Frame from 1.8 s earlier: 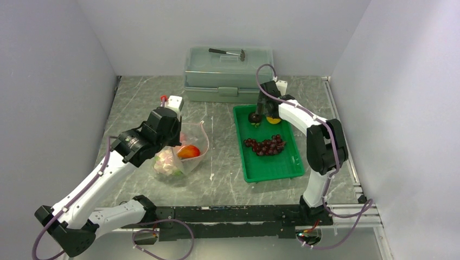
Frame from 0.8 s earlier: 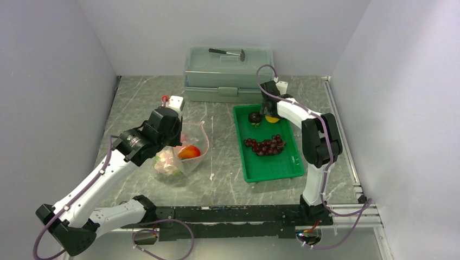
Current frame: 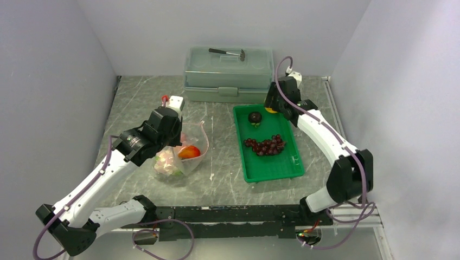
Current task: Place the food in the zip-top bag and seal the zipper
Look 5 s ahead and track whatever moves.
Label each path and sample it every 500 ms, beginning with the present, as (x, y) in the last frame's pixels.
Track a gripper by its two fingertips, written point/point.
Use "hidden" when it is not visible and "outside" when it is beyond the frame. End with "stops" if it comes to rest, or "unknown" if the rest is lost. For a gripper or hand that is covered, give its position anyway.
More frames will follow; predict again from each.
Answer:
yellow lemon: (272, 107) (246, 103) (223, 118) (218, 123) (214, 128) (211, 132) (207, 137) (203, 141) (199, 146) (195, 151) (191, 155)
robot's right gripper: (267, 102)/(281, 106) (245, 104)/(258, 104) (221, 120)/(233, 116) (203, 136)/(214, 130) (189, 142)/(200, 134) (187, 148)/(200, 138) (187, 147)/(202, 136) (205, 132)/(223, 122) (239, 121)/(260, 117) (248, 122)/(269, 121) (246, 120)/(266, 119)

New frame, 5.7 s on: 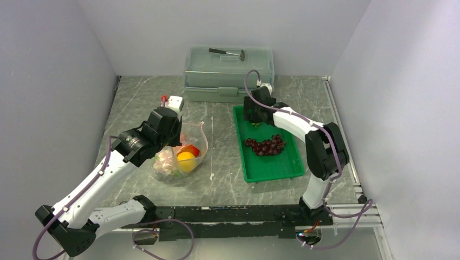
dark purple mangosteen: (254, 118) (254, 118) (255, 116) (256, 111) (248, 114) (247, 125) (253, 126) (254, 124) (252, 126) stops
robot's right gripper: (246, 117)/(264, 118) (248, 118)/(263, 119) (250, 118)/(260, 118) (253, 112)/(262, 113) (253, 107)/(260, 107) (248, 106)/(258, 106) (245, 115)/(261, 114) (250, 120)/(269, 119) (247, 120)/(266, 119) (245, 124)/(263, 123) (243, 121)/(260, 120)

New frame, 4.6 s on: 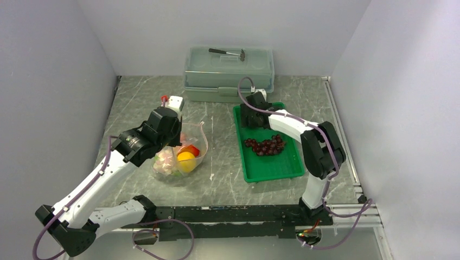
clear zip-top bag: (181, 152) (181, 152) (181, 152) (181, 152) (181, 152) (181, 152) (181, 152) (181, 151) (181, 148) (183, 143) (193, 138)
yellow lemon: (186, 162) (186, 162) (186, 162) (186, 162) (186, 162) (186, 162) (186, 162) (186, 162) (183, 159) (184, 153) (192, 150)
dark purple mangosteen: (251, 124) (250, 123) (250, 123) (254, 112) (240, 110) (216, 126) (198, 133) (193, 143) (194, 151) (197, 142) (206, 139)
red-orange mango: (188, 152) (188, 152) (188, 152) (188, 152) (188, 152) (188, 152) (188, 152) (187, 151) (183, 146) (185, 139) (195, 137)
pale cauliflower with green leaves: (166, 164) (166, 164) (166, 164) (166, 164) (166, 164) (166, 164) (166, 164) (166, 163) (165, 160) (172, 159) (191, 161)
robot's left gripper: (179, 134)/(179, 134) (179, 134)/(179, 134) (179, 134)/(179, 134) (179, 134)/(179, 134) (179, 134)/(179, 134) (179, 134)/(179, 134) (179, 135)/(179, 135) (179, 135)/(179, 135) (180, 135)/(180, 135) (172, 111)/(172, 111) (176, 137)/(176, 137)
robot's right gripper: (245, 124)/(263, 123) (243, 121)/(259, 121) (247, 122)/(257, 121) (249, 111)/(259, 111) (237, 110)/(248, 109) (214, 127)/(224, 122) (194, 135)/(203, 129) (190, 140)/(200, 134) (188, 139)/(202, 130) (206, 127)/(222, 117) (219, 132)/(235, 124)

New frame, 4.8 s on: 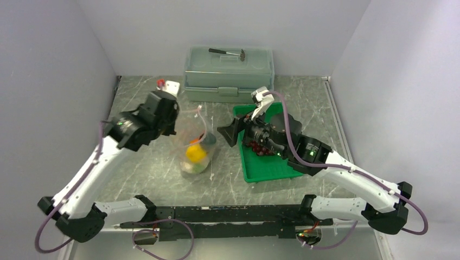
clear zip-top bag: (194, 141) (190, 131) (186, 125) (184, 137) (192, 133) (195, 138) (179, 132) (175, 139) (179, 141) (183, 141) (184, 141)
yellow lemon: (195, 154) (185, 141) (179, 133) (183, 143) (186, 143) (187, 141) (170, 133) (167, 137) (170, 140) stops
dark purple mangosteen: (208, 140) (201, 137) (194, 137) (197, 148) (203, 147) (208, 149) (187, 145) (181, 148) (184, 150) (187, 150) (189, 150)
red-orange mango: (196, 140) (193, 129) (190, 124) (192, 135) (200, 134) (203, 138) (185, 131) (180, 137) (183, 140) (187, 139) (189, 138)
pale cauliflower with green leaves: (193, 165) (187, 152) (181, 143) (177, 151) (191, 156) (193, 160) (171, 152) (163, 154) (162, 155) (166, 156) (168, 156)
robot's left gripper: (170, 124)/(170, 124) (184, 133)/(184, 133) (174, 117)/(174, 117) (181, 123)/(181, 123) (171, 116)/(171, 116) (176, 127)/(176, 127) (167, 109)/(167, 109) (172, 126)/(172, 126) (187, 132)/(187, 132) (193, 131)/(193, 131) (194, 128)/(194, 128)
robot's right gripper: (218, 127)/(234, 119) (222, 134)/(238, 125) (224, 132)/(240, 124) (223, 135)/(239, 127) (227, 134)/(244, 126) (230, 135)/(248, 128) (233, 135)/(251, 128) (244, 135)/(267, 131) (260, 138)/(282, 142) (258, 142)/(277, 152) (264, 141)/(279, 155)

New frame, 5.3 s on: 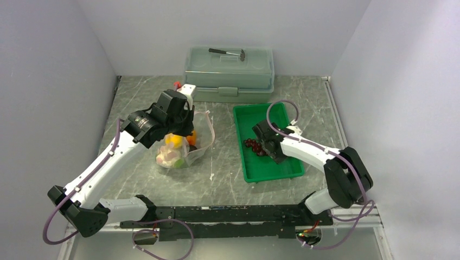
bunch of red grapes: (265, 146) (265, 146) (264, 142) (268, 136) (265, 125) (245, 114) (224, 111) (208, 115) (197, 125) (194, 130) (192, 134)
robot's right gripper: (264, 140)/(277, 156) (265, 140)/(275, 153) (271, 142)/(272, 143) (275, 133)/(278, 135) (271, 121)/(274, 123) (247, 108)/(251, 109) (227, 107)/(231, 107) (211, 109)/(215, 110) (195, 121)/(199, 121) (193, 129)/(197, 129) (192, 136)/(198, 135)

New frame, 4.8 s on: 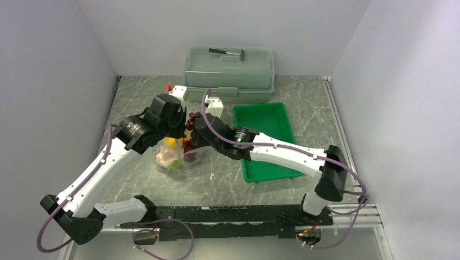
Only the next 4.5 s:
bunch of red grapes: (192, 133) (191, 136) (188, 140) stops
robot's right gripper: (192, 135)/(197, 134) (192, 141)/(198, 139) (187, 145)/(193, 144) (185, 143)/(190, 142) (182, 145)/(187, 143) (182, 140)/(196, 137) (189, 133)/(204, 130) (198, 130)/(211, 129) (202, 138)/(209, 137) (204, 135)/(204, 135)

